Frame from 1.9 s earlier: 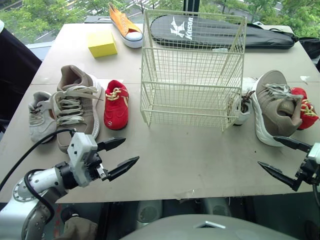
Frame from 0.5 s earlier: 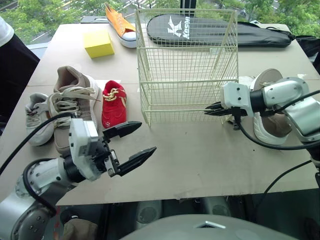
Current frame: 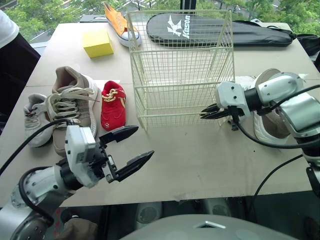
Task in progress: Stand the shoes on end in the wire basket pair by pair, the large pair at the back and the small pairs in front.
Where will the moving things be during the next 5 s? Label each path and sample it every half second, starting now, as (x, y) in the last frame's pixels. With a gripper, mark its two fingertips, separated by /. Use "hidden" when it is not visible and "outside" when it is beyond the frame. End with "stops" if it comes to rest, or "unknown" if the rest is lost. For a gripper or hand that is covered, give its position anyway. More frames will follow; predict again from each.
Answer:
large taupe sneaker: (276, 109) (276, 109) (276, 109) (276, 109) (274, 104) (309, 62) (266, 21) (216, 40) (213, 86) (205, 107) (195, 116)
left gripper: (138, 127)/(154, 151) (150, 119)/(164, 146) (184, 109)/(193, 136) (190, 107)/(195, 134) (183, 103)/(190, 129) (186, 89)/(194, 113) (158, 36)/(172, 45) (139, 24)/(146, 29) (136, 22)/(140, 27) (169, 52)/(167, 59) (183, 96)/(185, 108)
right gripper: (201, 112)/(200, 118) (215, 90)/(214, 121) (306, 101)/(277, 113) (306, 125)/(276, 121) (291, 118)/(280, 119) (319, 97)/(318, 110) (305, 24)/(306, 37) (283, 38)/(283, 54) (276, 66)/(278, 81) (257, 81)/(261, 93) (239, 81)/(246, 97)

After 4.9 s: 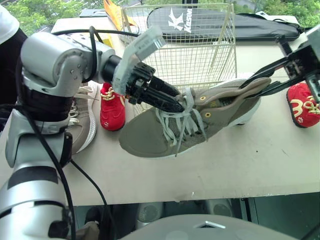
large taupe sneaker: (194, 118) (201, 109) (216, 53) (217, 49) (217, 45) (221, 29) (226, 10) (223, 10) (214, 22) (206, 35) (206, 35)
left gripper: (182, 97)/(184, 109) (187, 95)/(189, 101) (190, 48)/(192, 52) (192, 45)/(195, 52) (194, 42)/(198, 52) (174, 51)/(185, 66) (148, 63)/(168, 84) (138, 67)/(161, 90) (137, 67)/(160, 89) (136, 67)/(159, 87) (63, 86)/(86, 89)
right gripper: (239, 87)/(245, 98) (241, 59)/(253, 94) (294, 35)/(275, 61) (265, 42)/(253, 60) (236, 50)/(230, 58) (235, 32)/(230, 37) (240, 9)/(235, 10) (244, 2)/(237, 8) (247, 5)/(235, 22) (250, 7)/(234, 36) (235, 69)/(227, 109)

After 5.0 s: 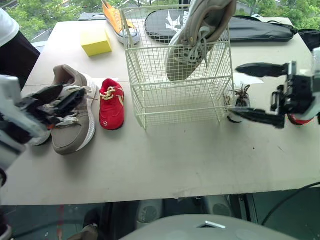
large taupe sneaker: (206, 35) (206, 35) (206, 35) (206, 35) (206, 35) (206, 35) (206, 35) (209, 35) (213, 36) stops
large taupe sneaker: (75, 109) (75, 109) (77, 107) (80, 106) (80, 106) (72, 57) (103, 18) (163, 4) (171, 11) (170, 21) (169, 30)
left gripper: (63, 86)/(86, 89) (42, 118)/(55, 116) (51, 108)/(66, 110) (56, 105)/(74, 107) (69, 106)/(73, 110) (57, 50)/(62, 53) (85, 10)/(90, 11) (144, 1)/(150, 3) (149, 9)/(161, 15) (139, 25)/(157, 33) (129, 41)/(153, 52)
right gripper: (235, 69)/(227, 109) (199, 84)/(197, 127) (202, 85)/(199, 127) (205, 85)/(201, 127) (207, 83)/(202, 127) (211, 77)/(204, 119) (231, 65)/(216, 103) (262, 53)/(235, 89) (269, 56)/(240, 92) (273, 59)/(245, 94) (278, 62)/(250, 96)

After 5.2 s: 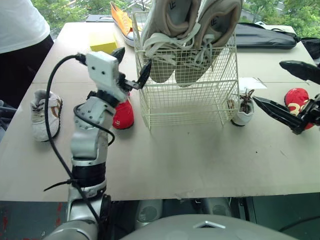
small red shoe: (302, 107) (302, 107) (302, 107) (302, 107) (307, 106) (282, 116) (250, 129) (213, 116) (215, 104) (216, 78) (218, 56)
left gripper: (125, 47)/(151, 59) (161, 69)/(177, 90) (194, 88)/(202, 115) (212, 90)/(219, 117) (211, 91)/(219, 117) (213, 88)/(218, 106) (218, 83)/(218, 94) (208, 101)/(213, 115) (210, 98)/(214, 103) (207, 75)/(212, 81) (202, 56)/(210, 67)
right gripper: (279, 63)/(253, 97) (302, 82)/(279, 104) (319, 100)/(300, 112) (319, 110)/(296, 119) (319, 114)/(307, 119) (300, 113)/(300, 122) (275, 111)/(287, 126) (230, 95)/(242, 104) (245, 62)/(257, 106) (232, 66)/(234, 90) (224, 67)/(217, 74)

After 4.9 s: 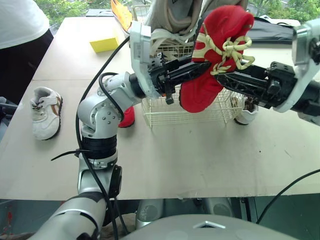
small red shoe: (216, 58) (224, 50) (251, 28) (229, 51) (216, 66) stops
small red shoe: (121, 103) (121, 103) (121, 103) (121, 103) (121, 103) (121, 103) (124, 102) (129, 97) (102, 93) (110, 98) (116, 101)
left gripper: (204, 56)/(211, 64) (196, 58)/(207, 80) (167, 80)/(181, 104) (160, 81)/(175, 104) (129, 79)/(147, 94) (96, 86)/(116, 89) (110, 113)/(132, 114) (121, 111)/(137, 112) (102, 108)/(109, 106) (106, 114)/(121, 116) (108, 113)/(123, 116)
right gripper: (222, 69)/(215, 76) (233, 58)/(226, 65) (267, 31)/(261, 40) (245, 49)/(237, 64) (239, 53)/(225, 76) (246, 54)/(230, 87) (239, 81)/(232, 125) (241, 89)/(238, 135) (233, 89)/(228, 133) (228, 85)/(223, 128) (226, 82)/(219, 125)

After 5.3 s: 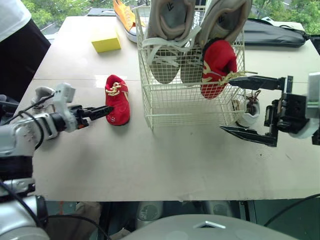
large taupe sneaker: (169, 34) (169, 34) (172, 34) (179, 34) (182, 34) (180, 36) (174, 38) (169, 38) stops
small red shoe: (117, 101) (110, 73) (126, 37) (163, 29) (174, 37) (175, 51) (175, 65) (177, 73) (177, 72) (181, 71) (184, 71)
left gripper: (107, 106)/(114, 107) (104, 80)/(108, 82) (114, 44)/(120, 44) (141, 31)/(150, 35) (153, 44)/(161, 50) (156, 58)/(162, 65) (152, 72)/(162, 84) (126, 81)/(146, 97) (86, 90)/(108, 94) (73, 100)/(95, 99) (80, 104)/(101, 106)
right gripper: (228, 82)/(219, 126) (235, 84)/(223, 127) (246, 85)/(231, 124) (259, 86)/(238, 123) (261, 86)/(240, 124) (261, 88)/(240, 126) (265, 86)/(243, 124) (263, 79)/(243, 117) (240, 71)/(223, 109) (223, 76)/(211, 112) (223, 89)/(217, 124)

